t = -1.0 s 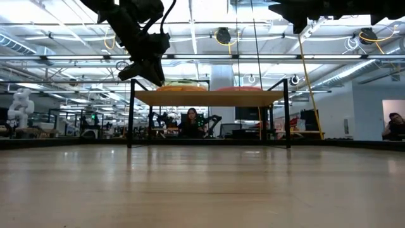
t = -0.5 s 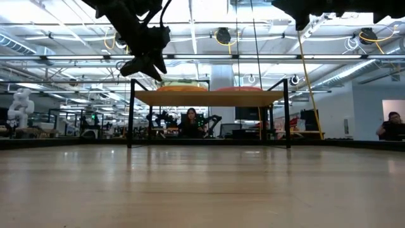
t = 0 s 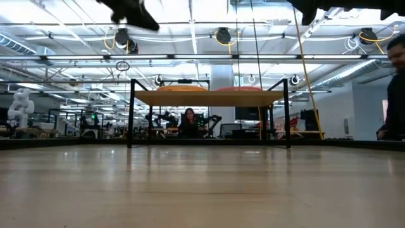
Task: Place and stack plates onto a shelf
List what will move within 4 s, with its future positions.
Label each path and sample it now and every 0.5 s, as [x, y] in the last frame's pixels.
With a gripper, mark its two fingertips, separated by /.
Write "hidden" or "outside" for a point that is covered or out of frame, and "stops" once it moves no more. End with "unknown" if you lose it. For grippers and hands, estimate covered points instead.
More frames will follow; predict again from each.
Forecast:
robot's left gripper: [160, 33]/[159, 37] outside [108, 13]/[108, 13] [106, 33]/[105, 32] stops
robot's right gripper: outside [294, 22]/[293, 24] [304, 44]/[304, 44] [305, 49]/[305, 50] stops

